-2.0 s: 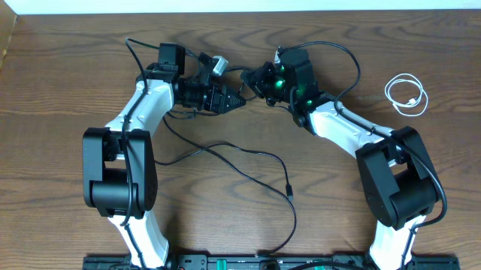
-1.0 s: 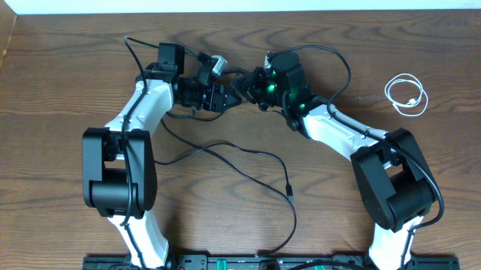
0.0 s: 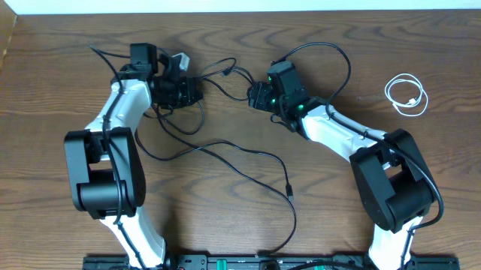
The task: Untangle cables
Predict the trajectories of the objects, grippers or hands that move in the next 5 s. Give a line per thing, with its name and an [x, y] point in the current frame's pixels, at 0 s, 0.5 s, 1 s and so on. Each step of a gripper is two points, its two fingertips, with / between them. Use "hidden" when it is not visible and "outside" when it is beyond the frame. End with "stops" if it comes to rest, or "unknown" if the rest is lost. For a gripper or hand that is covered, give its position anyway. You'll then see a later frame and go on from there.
short black cable: [204, 129] [202, 127] [201, 125] [201, 125] [201, 124] [211, 120] [223, 121] [221, 108] [215, 110] [218, 116] [224, 120]
robot's left gripper: [200, 95]/[201, 95] [182, 95]/[183, 95] [177, 98]/[178, 97] [172, 99]/[173, 99] [171, 99]/[172, 99] [165, 100]/[166, 99] [183, 83]/[183, 82] [152, 93]/[152, 92] [144, 103]/[145, 102] [160, 97]/[161, 95] [200, 95]/[201, 94]
robot's right gripper: [249, 91]/[266, 96] [249, 93]/[268, 96] [220, 128]/[237, 117] [203, 152]/[215, 133] [211, 140]/[211, 140] [229, 101]/[229, 101] [274, 111]/[274, 111] [314, 86]/[314, 86] [278, 94]/[278, 94] [246, 111]/[262, 96] [215, 122]/[231, 103]

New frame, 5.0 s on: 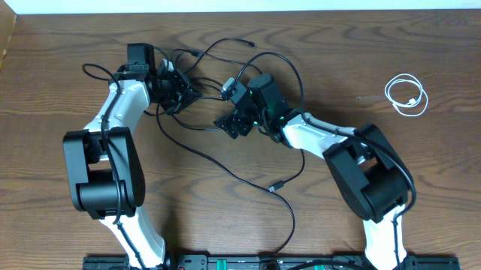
short black cable: [224, 120] [224, 120] [224, 120] [225, 120] [234, 123] [240, 128] [248, 138] [252, 143] stops
long black cable: [218, 143] [219, 143] [219, 143] [221, 141] [223, 134] [235, 125] [253, 121] [258, 121] stops
robot's left gripper: [200, 95]/[201, 94] [210, 94]/[211, 93] [214, 95]/[214, 94] [198, 100]/[211, 88] [184, 103]/[204, 89] [179, 103]/[191, 96] [170, 107]/[192, 94] [196, 96]/[216, 92] [195, 96]/[213, 99] [191, 98]/[210, 102] [197, 95]/[212, 99]
robot's right gripper: [215, 122]/[231, 103] [214, 108]/[232, 89] [223, 99]/[226, 96] [223, 83]/[223, 83] [228, 44]/[228, 44] [270, 23]/[270, 23] outside outside outside outside outside

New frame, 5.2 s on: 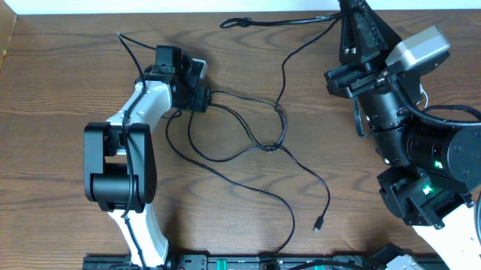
long black cable: [257, 123] [257, 123] [271, 113] [285, 119] [286, 142] [278, 144] [272, 147] [286, 149] stops
robot's left gripper: [194, 97]/[210, 101] [198, 100]/[204, 102] [193, 101]/[194, 101] [181, 104]/[182, 103] [203, 99]/[204, 99] [181, 98]/[181, 97] [176, 99]/[177, 99] stops
robot's right gripper: outside outside outside outside [447, 32]/[447, 32] [374, 56]/[374, 56] [325, 86]/[325, 86] [339, 100]/[339, 100] [323, 97]/[347, 97] [270, 94]/[284, 89] [243, 117]/[247, 115]

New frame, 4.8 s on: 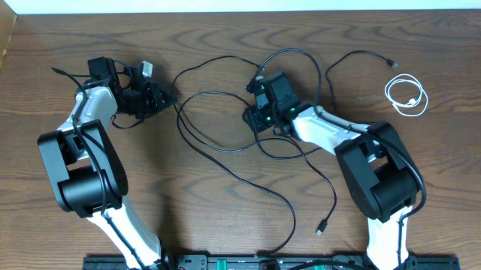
long black cable: [287, 149] [287, 150] [297, 127] [326, 125] [345, 124] stops
robot's right gripper: [244, 117]/[255, 112] [247, 115]/[247, 115] [260, 63]/[260, 63] [358, 43]/[358, 43] [392, 81]/[392, 82] [378, 78]/[396, 101] [336, 82]/[357, 102] [320, 83]/[342, 89] [294, 111]/[313, 112] [290, 130]/[306, 131] [296, 138]/[308, 139]

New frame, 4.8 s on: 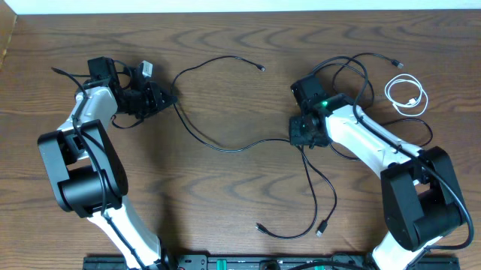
long black cable: [347, 126] [347, 126] [348, 125] [348, 125] [351, 114] [358, 100] [365, 96] [369, 102] [374, 102] stops
robot's right gripper: [293, 137]/[309, 137] [299, 138]/[307, 139] [303, 139]/[309, 140] [302, 140]/[302, 140] [292, 93]/[292, 93] [342, 20]/[342, 20] [380, 35]/[380, 35] [411, 105]/[411, 105] [404, 113]/[433, 137] [374, 88]/[411, 102] [310, 114]/[321, 120]

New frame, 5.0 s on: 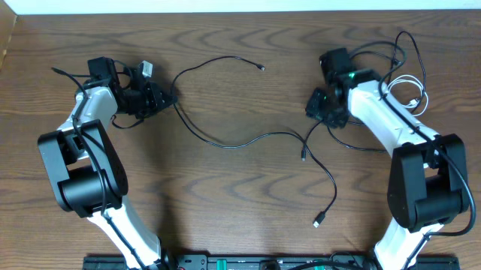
long black cable: [374, 102] [376, 100] [377, 98] [389, 102] [393, 103] [396, 101] [398, 97] [405, 96] [412, 94] stops
coiled white cable: [407, 95] [407, 95] [407, 95] [407, 95] hidden hidden [410, 93] [416, 89] [423, 85] stops
robot's left gripper: [175, 99]/[176, 98] [175, 99]/[176, 98] [175, 99]/[176, 98] [175, 99]/[176, 98] [175, 99]/[176, 98] [175, 99]/[176, 98] [175, 99]/[176, 99] [175, 99]/[176, 98] [170, 102]/[181, 95] [176, 99]/[187, 93] [184, 103]/[201, 100]
robot's right gripper: [310, 114]/[321, 120] [303, 131]/[312, 136] [300, 82]/[300, 82] [357, 85]/[358, 86] [341, 65]/[356, 93] [333, 102]/[341, 109] [343, 69]/[343, 69] [383, 48]/[396, 64] [354, 64]/[378, 87] [313, 82]/[341, 99] [268, 98]/[298, 108]

